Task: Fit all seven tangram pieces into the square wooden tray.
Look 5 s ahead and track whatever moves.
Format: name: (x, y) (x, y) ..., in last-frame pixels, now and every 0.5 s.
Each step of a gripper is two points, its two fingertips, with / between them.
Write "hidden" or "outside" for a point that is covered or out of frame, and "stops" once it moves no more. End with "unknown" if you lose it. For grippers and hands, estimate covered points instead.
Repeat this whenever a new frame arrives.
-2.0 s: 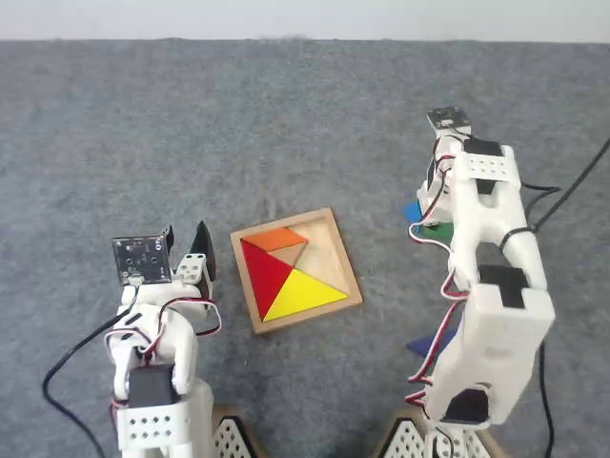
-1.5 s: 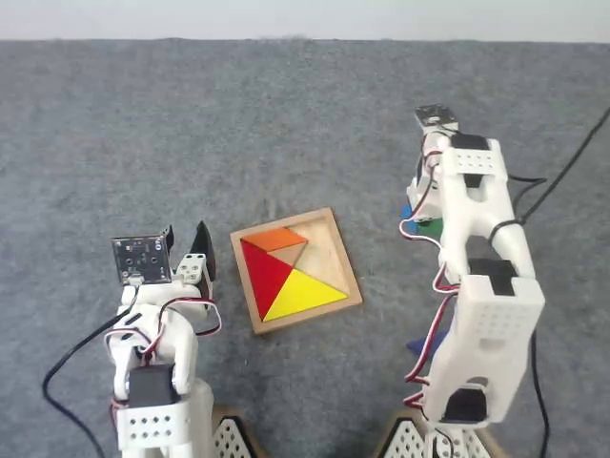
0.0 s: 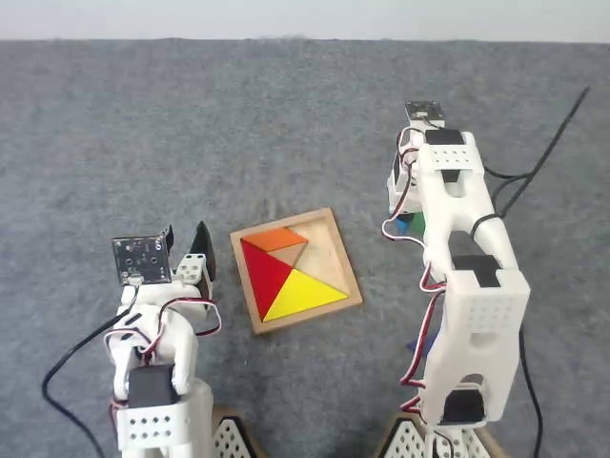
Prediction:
green square piece: (430, 224) (432, 224) (425, 217) (389, 221) (331, 256) (321, 260) (316, 262) stops
right gripper: (402, 217)/(437, 215) (412, 219)/(445, 221) (411, 215)/(440, 216) (376, 220)/(402, 214) (321, 263)/(339, 242) (312, 268)/(329, 245) (305, 269)/(324, 245) (310, 235)/(333, 212) (404, 264)/(428, 243) (408, 239)/(437, 228) (384, 209)/(416, 208)

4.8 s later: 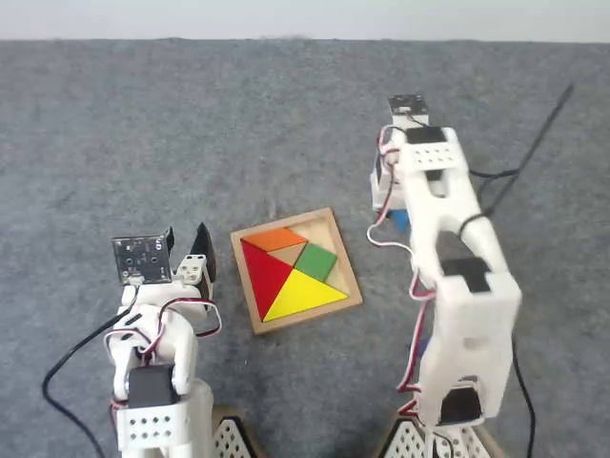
small blue triangle piece: (401, 212) (398, 211) (400, 212) (381, 221) (371, 227) (368, 231) (364, 231) (357, 225) (349, 257) (347, 271) (343, 270)
right gripper: (387, 212)/(419, 208) (379, 205)/(412, 208) (386, 204)/(409, 210) (368, 210)/(391, 213) (358, 222)/(380, 216) (356, 231)/(375, 220) (351, 233)/(369, 221) (341, 229)/(361, 216) (332, 256)/(353, 246) (332, 268)/(353, 259) (327, 269)/(348, 259)

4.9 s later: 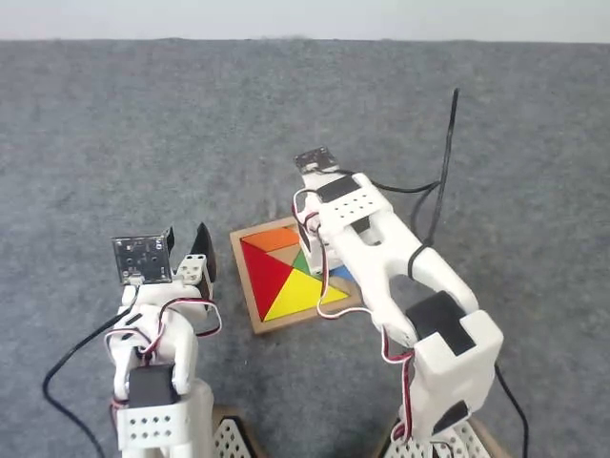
purple triangle piece: hidden hidden hidden (439, 347) hidden hidden hidden (483, 299) (483, 299) (483, 299) (479, 294)
left gripper: (171, 226)/(202, 222) (171, 226)/(202, 222) (171, 226)/(202, 222) (171, 226)/(202, 222) (171, 226)/(202, 222) (171, 226)/(202, 222) (171, 226)/(202, 222) (171, 226)/(202, 222) (171, 228)/(202, 224) (174, 237)/(206, 234) (176, 244)/(207, 241)
right gripper: (329, 268)/(350, 259) (321, 271)/(342, 261) (318, 272)/(341, 261) (361, 275)/(386, 264) (419, 327)/(434, 306) (440, 360)/(447, 333) (457, 337)/(473, 316) (480, 305)/(503, 298) (486, 289)/(514, 289) (479, 282)/(501, 301) (473, 277)/(493, 291)

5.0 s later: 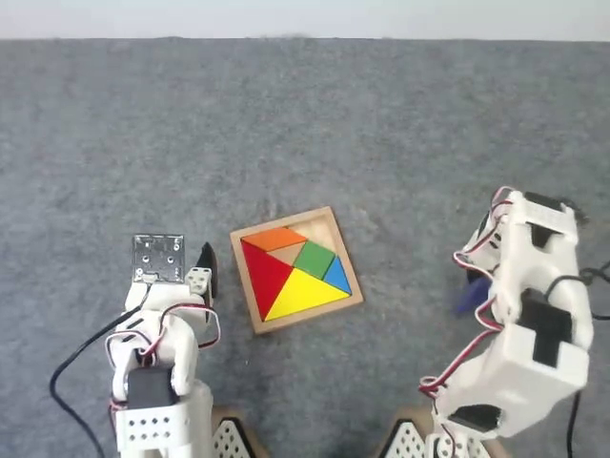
purple triangle piece: (479, 294) (467, 279) (455, 263) (369, 222) hidden hidden hidden hidden hidden (315, 229) (315, 230)
left gripper: (176, 244)/(207, 241) (176, 244)/(207, 241) (176, 244)/(207, 241) (178, 249)/(209, 247) (186, 254)/(216, 253) stops
right gripper: (473, 277)/(493, 291) (459, 263)/(480, 274) (445, 250)/(467, 258) (356, 223)/(379, 216) (305, 240)/(320, 222) (305, 242)/(318, 222) (306, 243)/(315, 222) (309, 241)/(320, 219) (311, 235)/(324, 215) (315, 223)/(331, 207) (324, 221)/(340, 207)

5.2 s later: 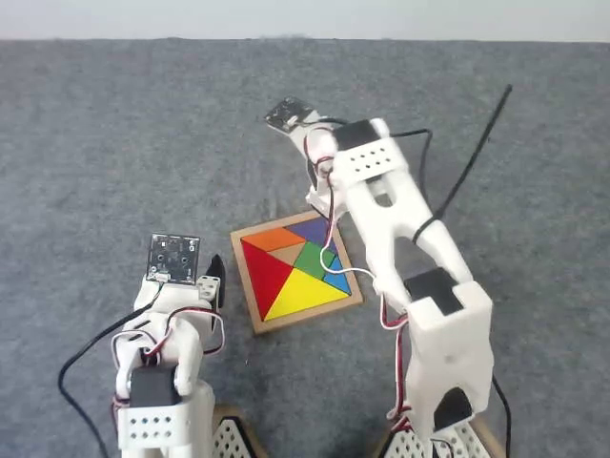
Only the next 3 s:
left gripper: (186, 254)/(216, 253) (186, 254)/(216, 253) (186, 254)/(216, 253) (186, 254)/(216, 253) (186, 254)/(216, 253) (193, 287)/(222, 290) (193, 287)/(222, 290)
right gripper: (327, 220)/(343, 207) (379, 246)/(398, 237) (416, 290)/(436, 283) (425, 329)/(445, 323) (433, 303)/(450, 300) (445, 302)/(457, 299) (445, 302)/(457, 299)

